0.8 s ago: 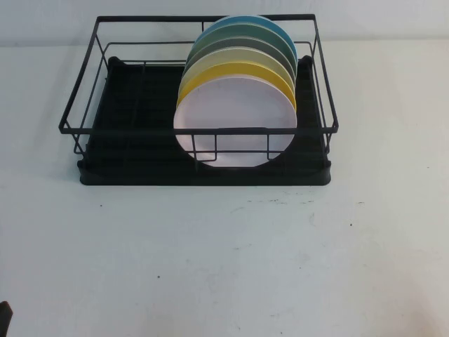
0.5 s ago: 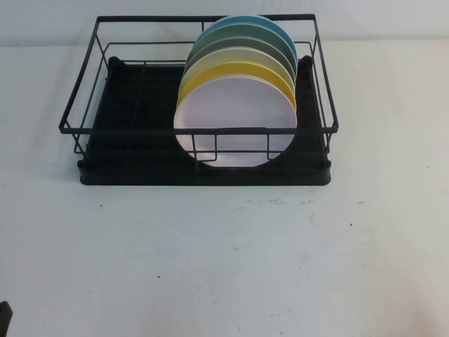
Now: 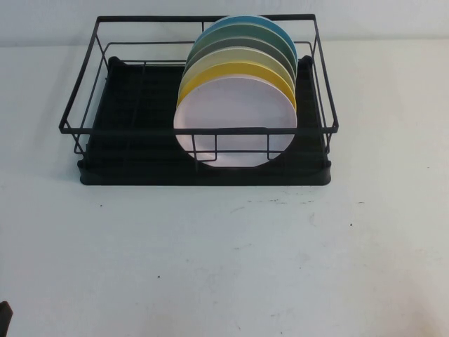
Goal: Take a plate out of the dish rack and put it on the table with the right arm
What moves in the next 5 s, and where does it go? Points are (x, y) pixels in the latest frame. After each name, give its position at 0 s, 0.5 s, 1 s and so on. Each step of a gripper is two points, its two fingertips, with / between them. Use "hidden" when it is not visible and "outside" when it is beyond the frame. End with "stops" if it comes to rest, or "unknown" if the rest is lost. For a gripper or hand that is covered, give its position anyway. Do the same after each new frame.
pink plate: (235, 121) (235, 121) (235, 121) (235, 121) (235, 121) (235, 121) (235, 121) (235, 118) (235, 115) (233, 84) (236, 53)
robot's right gripper: outside outside outside outside (401, 170)/(401, 170) (263, 121)/(273, 107) (248, 80)/(258, 60) (254, 95)/(262, 77) (259, 96)/(267, 81) (266, 57)/(268, 52) (299, 36)/(304, 33)

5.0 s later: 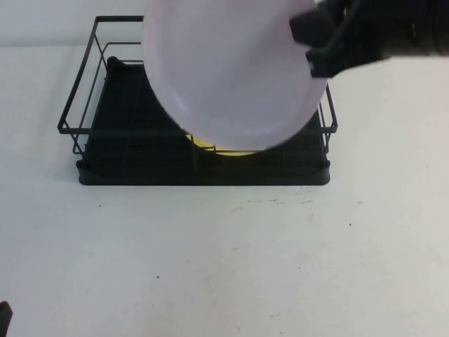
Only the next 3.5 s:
pink plate: (236, 53) (247, 238) (232, 237) (237, 240) stops
robot's right gripper: (299, 36)/(304, 33) (296, 229)/(301, 231) (282, 235)/(287, 237) (286, 225)/(311, 226) (349, 227)/(349, 227) (400, 270)/(400, 270) outside outside

